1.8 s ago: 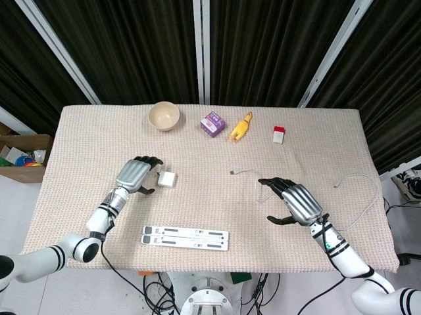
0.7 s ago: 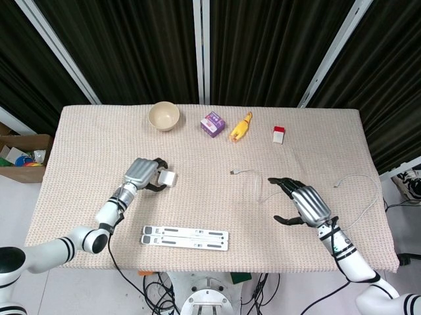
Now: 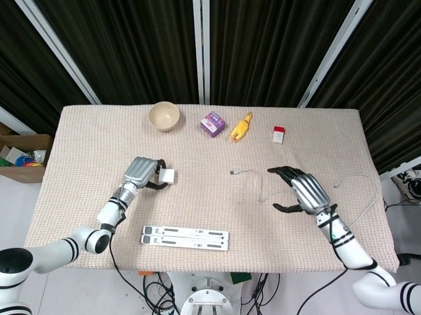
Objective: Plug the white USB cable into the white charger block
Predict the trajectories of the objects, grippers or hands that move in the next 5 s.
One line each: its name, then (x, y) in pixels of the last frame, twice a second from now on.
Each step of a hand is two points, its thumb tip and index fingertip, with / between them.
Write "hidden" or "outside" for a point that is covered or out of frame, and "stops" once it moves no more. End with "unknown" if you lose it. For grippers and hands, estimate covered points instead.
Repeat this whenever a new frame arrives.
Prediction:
white charger block: (167, 176) (169, 174) (170, 175) (170, 176) (169, 177) (168, 173) (168, 168) (175, 162) (182, 159) (188, 159) (189, 159)
white USB cable: (318, 199) (318, 199) (318, 199) (318, 199) (318, 199) (318, 199) (317, 198) (314, 199) (310, 199) (306, 198) (305, 198)
left robot hand: (167, 184)/(164, 168) (170, 183)/(167, 166) (171, 183)/(168, 167) (170, 185)/(168, 168) (169, 185)/(167, 169) (168, 182)/(166, 166) (169, 176)/(166, 160) (175, 171)/(173, 154) (182, 168)/(180, 151) (188, 168)/(186, 150) (189, 168)/(188, 151)
right robot hand: (273, 205)/(268, 171) (246, 185)/(240, 164) (233, 174)/(228, 162) (236, 175)/(233, 166) (236, 175)/(234, 169) (233, 169)/(232, 164) (232, 164)/(231, 158) (222, 165)/(221, 159) (211, 167)/(210, 161) (205, 165)/(204, 158) (203, 164)/(202, 157)

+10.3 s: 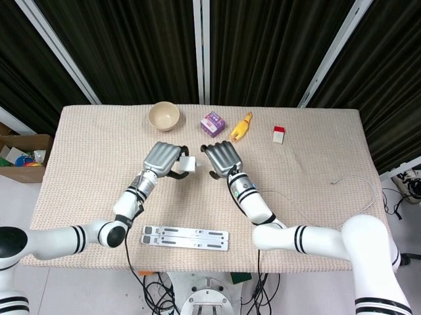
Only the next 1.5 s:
white charger block: (187, 164) (173, 165) stops
left robot hand: (188, 173)/(187, 156) (173, 174)/(173, 157) (161, 172)/(162, 149) (98, 176)/(92, 146)
right robot hand: (210, 173)/(202, 150) (239, 178)/(227, 144) (265, 177)/(257, 138) (309, 183)/(311, 140)

